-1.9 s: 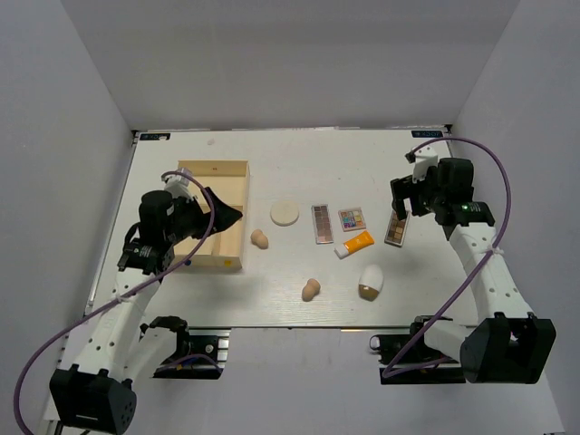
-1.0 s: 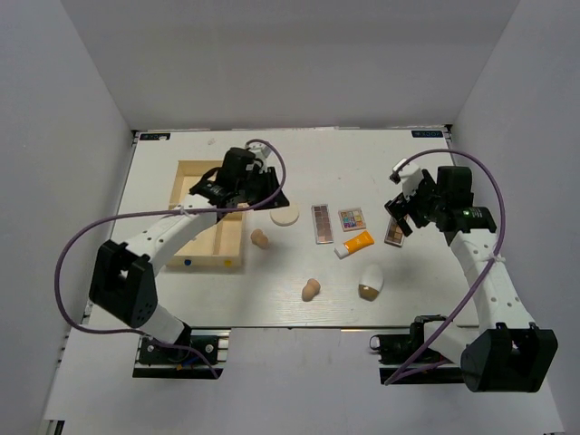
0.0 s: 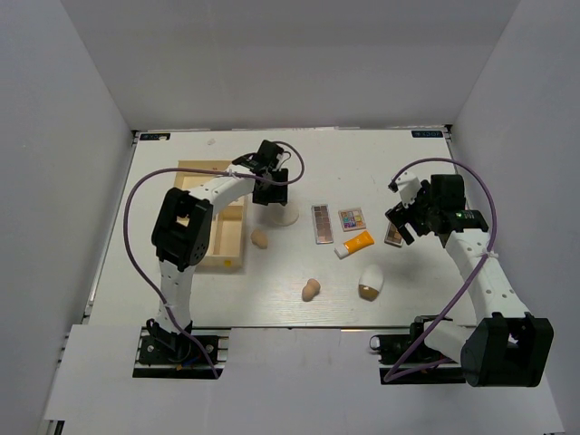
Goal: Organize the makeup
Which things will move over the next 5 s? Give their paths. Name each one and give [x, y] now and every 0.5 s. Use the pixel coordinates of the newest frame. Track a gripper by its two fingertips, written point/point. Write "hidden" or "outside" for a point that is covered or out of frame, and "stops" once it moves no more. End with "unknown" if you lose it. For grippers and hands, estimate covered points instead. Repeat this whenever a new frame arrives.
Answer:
round cream powder puff: [285, 213] [285, 213] [285, 213] [285, 211] [285, 211] [285, 211] [286, 209] [286, 201] [244, 173] [231, 190] [230, 193]
robot's left gripper: [268, 203]/[284, 204] [273, 213]/[281, 214] [277, 211]/[278, 211] [255, 172]/[255, 172] [255, 178]/[273, 176] [269, 210]/[284, 210] [276, 211]/[280, 211] [278, 205]/[278, 205] [239, 170]/[239, 170] [203, 191]/[223, 185] [232, 171]/[242, 168]
robot's right gripper: [401, 230]/[423, 211] [400, 230]/[423, 211] [400, 230]/[422, 211] [398, 233]/[420, 214] [397, 233]/[418, 214] [394, 236]/[415, 218] [393, 239]/[414, 221] [393, 239]/[414, 221] [393, 239]/[414, 222] [392, 241]/[414, 223] [384, 246]/[402, 228]

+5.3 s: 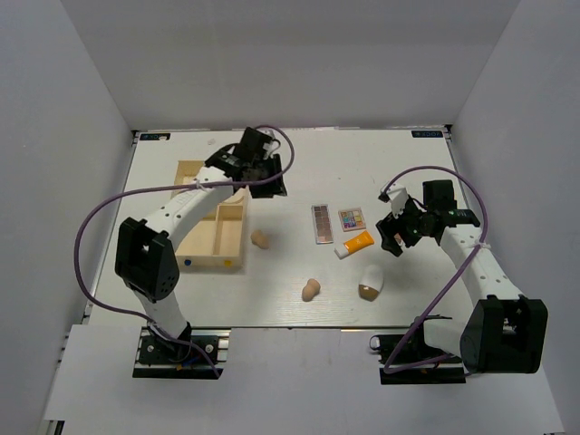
beige makeup sponge: [259, 239] [259, 239] [259, 239] [258, 240] [257, 241] hidden hidden [219, 196] [217, 199] hidden [217, 199]
beige makeup sponge: [311, 290] [311, 290] [311, 290] [311, 290] [311, 290] [311, 290] [311, 290] [311, 290] [311, 290] [311, 290] [283, 244]
robot's left gripper: [272, 195]/[284, 193] [264, 236]/[283, 232] [255, 242]/[275, 240] [252, 242]/[269, 240] [258, 244]/[258, 244] [270, 198]/[270, 198] [228, 174]/[228, 174] [210, 189]/[230, 183] [220, 198]/[243, 191] [208, 227]/[230, 216] [202, 232]/[223, 220]
robot's right gripper: [383, 246]/[400, 229] [386, 241]/[394, 233] [387, 243]/[395, 235] [387, 243]/[395, 235] [387, 243]/[395, 235] [386, 244]/[395, 235] [369, 249]/[379, 235] [347, 274]/[345, 248] [332, 287]/[320, 261] [316, 292]/[308, 281] [298, 260]/[298, 260]

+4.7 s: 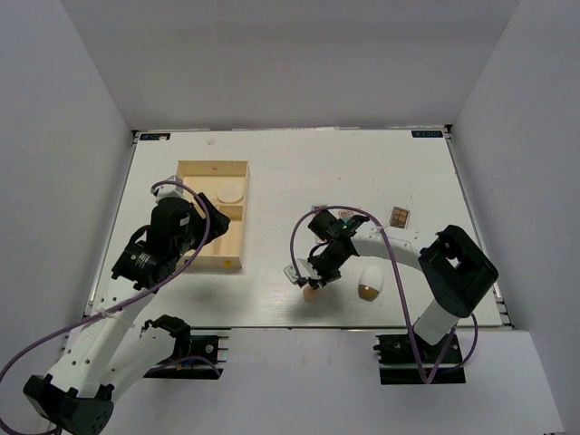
beige makeup sponge: [311, 290] [257, 201] [229, 178] [224, 176] stops
long pink eyeshadow palette: [322, 224] [322, 224] [322, 224] [322, 224] [322, 224] [322, 224] [322, 224] [321, 225] [316, 227] [291, 205] [220, 219]
robot's left gripper: [205, 230]/[227, 218] [197, 229]/[217, 220] [203, 230]/[223, 222] [216, 228]/[237, 220] [240, 221]/[259, 214] [296, 222]/[309, 220] [304, 223]/[328, 222] [309, 222]/[332, 222] [310, 226]/[326, 227] [282, 215]/[300, 214] [207, 220]/[226, 215]
robot's right gripper: [312, 287]/[312, 287] [264, 204]/[264, 204] [233, 177]/[233, 177] [226, 177]/[234, 163] [260, 148]/[274, 134] [364, 170]/[369, 168] [385, 210]/[399, 207] [390, 212]/[404, 210] [391, 213]/[406, 212] [390, 218]/[406, 217] [390, 218]/[405, 217]

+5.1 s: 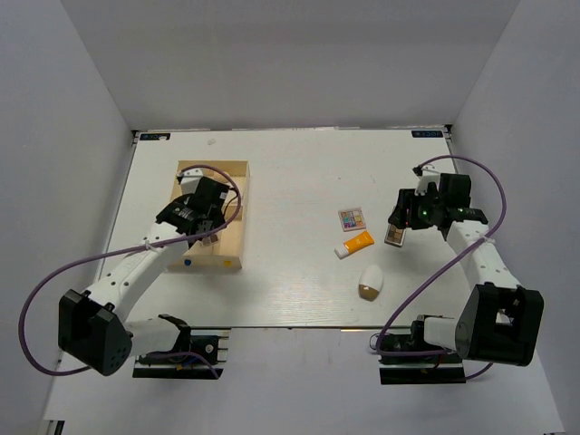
long pink eyeshadow palette: [208, 223] [187, 231] [189, 237] stops
brown eyeshadow palette: [397, 227] [397, 227] [397, 227] [397, 227] [394, 227] [376, 227] [376, 226] [377, 225] [370, 215] [323, 194] [226, 209]
robot's left gripper: [195, 227]/[213, 222] [174, 235]/[194, 227] [171, 229]/[195, 218] [171, 233]/[195, 218] [172, 249]/[195, 231] [171, 248]/[192, 230] [176, 254]/[197, 237] [177, 253]/[198, 235] [177, 252]/[198, 235] [180, 244]/[200, 228] [176, 232]/[193, 219]
robot's right gripper: [390, 219]/[405, 218] [391, 223]/[409, 221] [393, 227]/[418, 228] [391, 223]/[411, 225] [388, 221]/[404, 221] [356, 176]/[363, 172] [368, 235]/[388, 226] [369, 229]/[385, 222] [367, 226]/[380, 219] [319, 201]/[325, 188] [216, 219]/[219, 205]

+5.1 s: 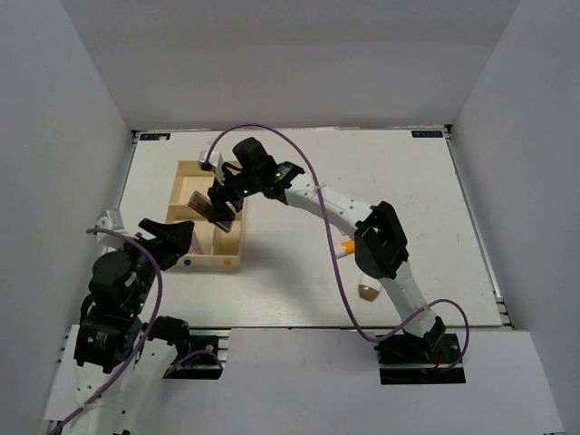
brown eyeshadow palette: [210, 211] [184, 214] [194, 235] [195, 236] [195, 236] [195, 236] [195, 236] hidden hidden hidden hidden
square multicolor eyeshadow palette: hidden hidden hidden [345, 221] [345, 221] [345, 221] [347, 223] [339, 218] [279, 198] hidden [189, 217]
robot's left gripper: [174, 232]/[191, 220] [169, 238]/[185, 226] [180, 236]/[197, 223] [218, 216]/[225, 211] [246, 219]/[261, 211] [244, 223]/[260, 215] [239, 231]/[255, 222] [236, 232]/[251, 224] [228, 219]/[242, 217] [221, 215]/[234, 216] [221, 219]/[234, 219]
robot's right gripper: [208, 218]/[212, 204] [179, 218]/[188, 208] [187, 225]/[198, 210] [237, 158]/[237, 158] [330, 203]/[350, 190] [344, 229]/[363, 215] [338, 229]/[356, 216] [335, 228]/[351, 216] [268, 208]/[271, 190] [190, 232]/[193, 214] [191, 233]/[197, 215]

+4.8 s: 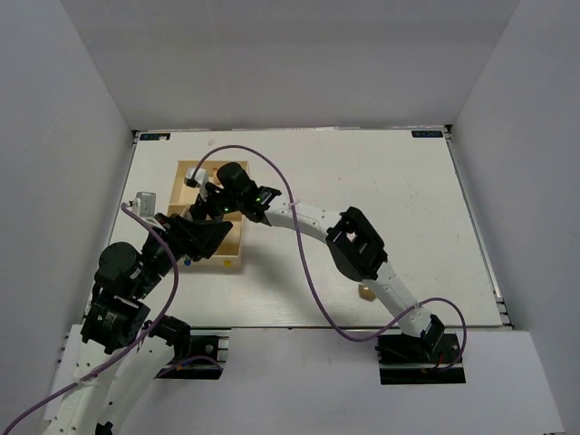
square multicolor eyeshadow palette: [189, 217] hidden [192, 239] hidden hidden [192, 239] [192, 239] hidden hidden hidden hidden
orange tube with white cap: [353, 246] [353, 246] [353, 246] [353, 246] [353, 246] [353, 246] [352, 246] [313, 211] hidden [227, 240] [226, 240]
robot's left gripper: [217, 219]/[231, 220] [227, 218]/[241, 217] [235, 213]/[247, 213] [286, 218]/[290, 218] [335, 239]/[354, 253] [339, 235]/[355, 252] [342, 243]/[350, 251] [300, 232]/[310, 236] [250, 215]/[263, 215] [220, 230]/[236, 228] [213, 230]/[237, 226]
robot's right gripper: [187, 232]/[194, 214] [197, 231]/[204, 208] [206, 213]/[211, 198] [334, 179]/[334, 179] [370, 226]/[386, 214] [385, 226]/[402, 214] [387, 225]/[405, 214] [383, 241]/[397, 228] [380, 260]/[392, 247] [373, 265]/[388, 249] [379, 278]/[381, 253]

